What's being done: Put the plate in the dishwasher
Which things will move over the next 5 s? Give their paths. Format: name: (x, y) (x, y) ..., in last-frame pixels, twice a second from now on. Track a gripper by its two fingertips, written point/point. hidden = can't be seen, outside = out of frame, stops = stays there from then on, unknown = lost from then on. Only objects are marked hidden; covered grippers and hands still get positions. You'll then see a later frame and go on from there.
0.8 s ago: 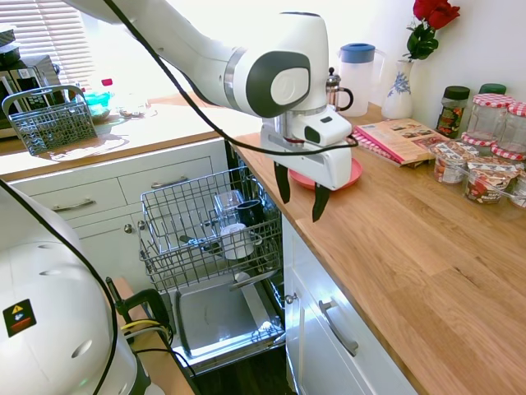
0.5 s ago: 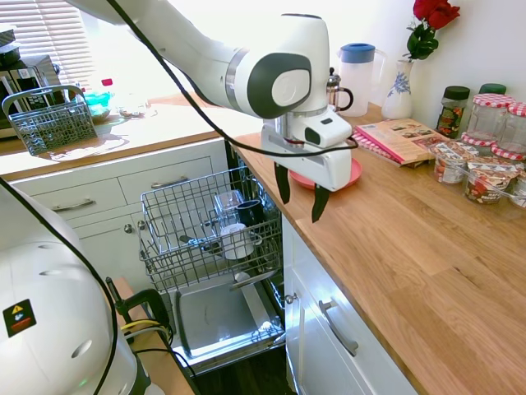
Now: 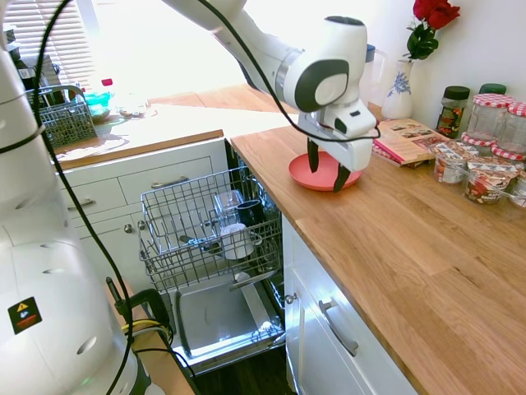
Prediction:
red plate: (325, 170) (324, 169) (323, 169) (321, 169) (312, 167) (302, 149) (238, 100) (201, 140) (182, 178) (176, 205) (171, 217)
robot gripper: (314, 173)/(335, 193) (316, 174)/(333, 193) (319, 176)/(331, 193) (325, 181)/(331, 192) (327, 179)/(330, 186) (319, 152)/(322, 157) (254, 87)/(256, 89) (210, 120)/(213, 119) (183, 153)/(187, 151) (175, 179)/(179, 177) (168, 192)/(173, 190)

